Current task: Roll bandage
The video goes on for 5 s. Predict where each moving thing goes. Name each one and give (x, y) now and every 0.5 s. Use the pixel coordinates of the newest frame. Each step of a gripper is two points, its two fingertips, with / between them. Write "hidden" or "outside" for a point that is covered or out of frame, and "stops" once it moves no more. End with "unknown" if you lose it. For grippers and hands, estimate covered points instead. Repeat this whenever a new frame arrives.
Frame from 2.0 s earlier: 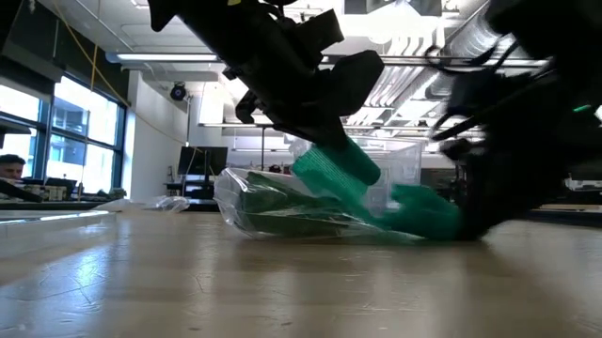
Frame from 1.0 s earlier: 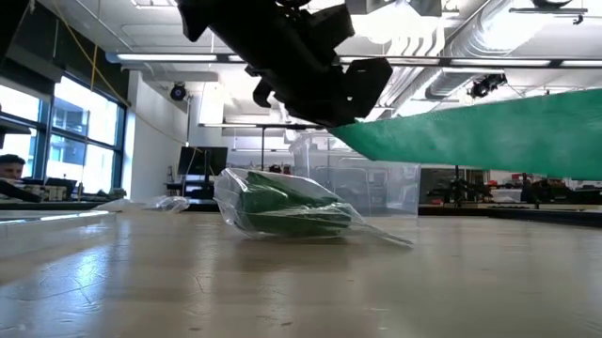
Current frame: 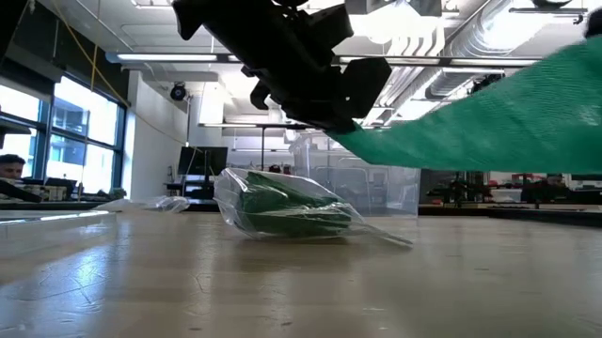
green bandage: (484, 127) (442, 211) (448, 213) (455, 214) (461, 216) (467, 168) (473, 121) (480, 73) (493, 67) (438, 55) (397, 70)
robot's left gripper: (350, 130)/(350, 130) (350, 130)/(350, 130) (353, 131)/(353, 131) (354, 132)/(354, 132) (353, 134)/(354, 134) (347, 146)/(347, 146) (380, 151)/(381, 151) (391, 132)/(391, 132) (418, 18)/(418, 18) (341, 88)/(341, 88) (327, 104)/(327, 104)
robot's right gripper: outside outside/(587, 160) outside/(577, 241) outside/(555, 195) outside outside outside outside outside outside outside

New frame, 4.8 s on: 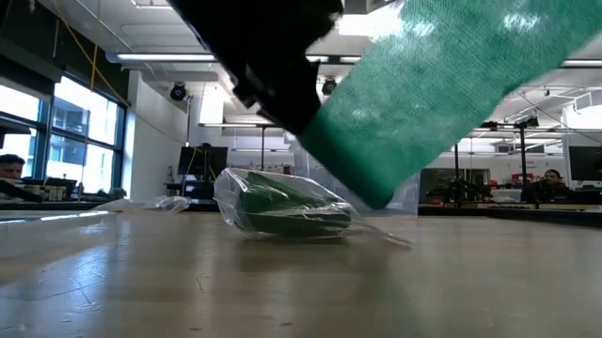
green bandage: (433, 89) (343, 42) (262, 31) hidden (155, 26) (95, 39) (410, 13) (480, 45) (482, 113) (496, 154) (447, 161)
robot's left gripper: (333, 148)/(333, 148) (281, 35)/(281, 35) (219, 4)/(219, 4) outside outside outside outside outside outside outside (397, 3)/(397, 2)
robot's right gripper: outside outside outside outside outside outside outside (491, 69)/(480, 72) (555, 29)/(505, 52) outside outside/(538, 210)

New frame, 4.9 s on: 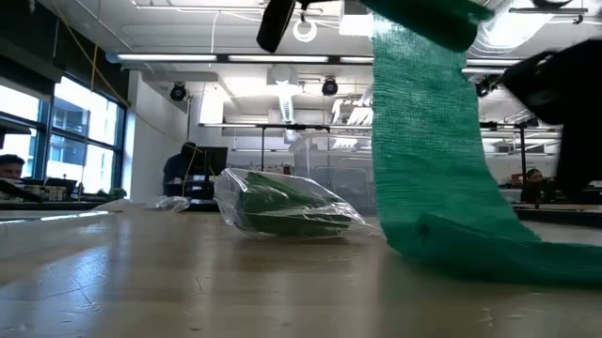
green bandage: (447, 169) (447, 127) (447, 84) hidden hidden hidden hidden (480, 21) hidden hidden hidden
robot's left gripper: outside (380, 41)/(381, 41) (356, 118)/(356, 118) outside outside outside outside outside (456, 69)/(456, 68) outside outside
robot's right gripper: outside/(576, 187) (590, 292)/(570, 286) outside outside outside outside outside outside outside outside (557, 43)/(557, 43)

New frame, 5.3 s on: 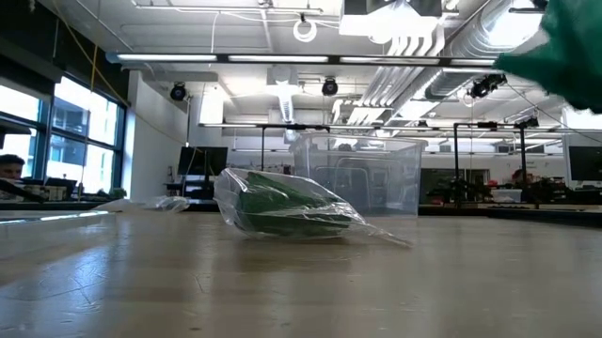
green bandage: (566, 56) (572, 126) (587, 178) (517, 181) (465, 185) (485, 194) hidden hidden hidden hidden hidden
robot's left gripper: outside outside outside outside (454, 85)/(455, 84) (414, 137)/(415, 137) (467, 113)/(468, 112) outside outside outside outside
robot's right gripper: outside outside outside outside outside/(539, 201) (572, 268)/(565, 266) outside outside outside outside outside

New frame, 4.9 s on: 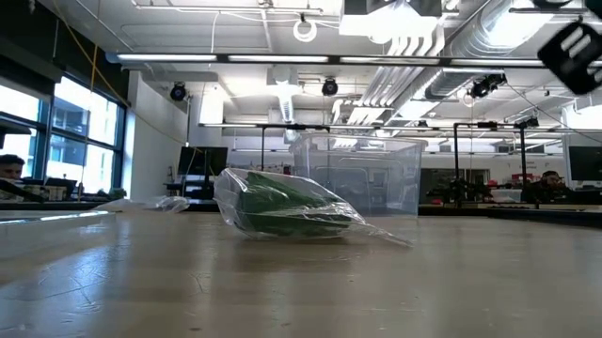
green bandage: hidden (499, 5) (476, 39) (519, 103) (535, 177) (534, 192) (559, 130) hidden hidden hidden hidden
robot's left gripper: outside outside outside outside (518, 164)/(519, 164) (511, 177)/(511, 176) (515, 168)/(515, 168) (600, 60)/(600, 59) outside outside outside
robot's right gripper: outside outside/(592, 26) outside outside outside (574, 246)/(550, 239) outside outside outside outside outside

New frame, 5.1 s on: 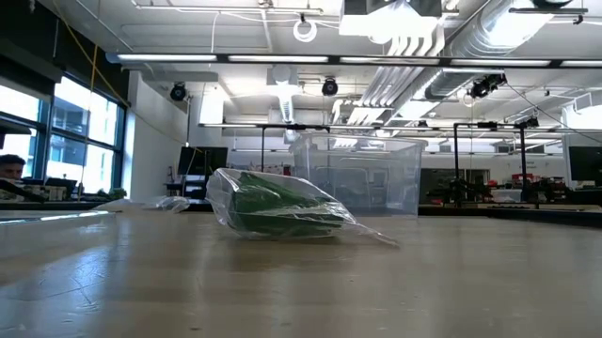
green bandage: hidden hidden hidden (494, 23) (515, 58) hidden hidden hidden hidden hidden hidden
robot's left gripper: outside outside outside outside (493, 28)/(493, 27) outside outside outside outside outside outside

